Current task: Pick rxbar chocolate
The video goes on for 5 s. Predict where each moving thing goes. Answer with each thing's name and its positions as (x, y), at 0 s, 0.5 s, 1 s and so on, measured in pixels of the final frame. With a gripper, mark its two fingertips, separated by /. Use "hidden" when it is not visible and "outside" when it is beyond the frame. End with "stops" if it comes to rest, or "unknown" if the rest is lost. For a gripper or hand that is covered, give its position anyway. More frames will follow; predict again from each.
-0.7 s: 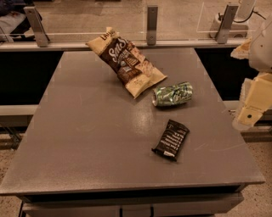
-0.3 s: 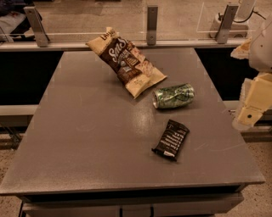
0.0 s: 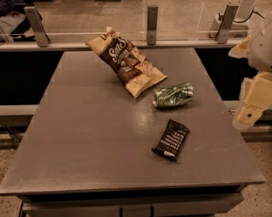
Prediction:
robot gripper: (230, 54)/(238, 127) (187, 61)/(218, 134) (171, 62)/(211, 136) (165, 64)/(210, 135) (154, 73)/(207, 134) (151, 79)/(207, 137) (149, 84)/(207, 139) (142, 103)/(207, 146) (136, 121)/(208, 152) (145, 132)/(195, 152) (153, 138)/(185, 150)

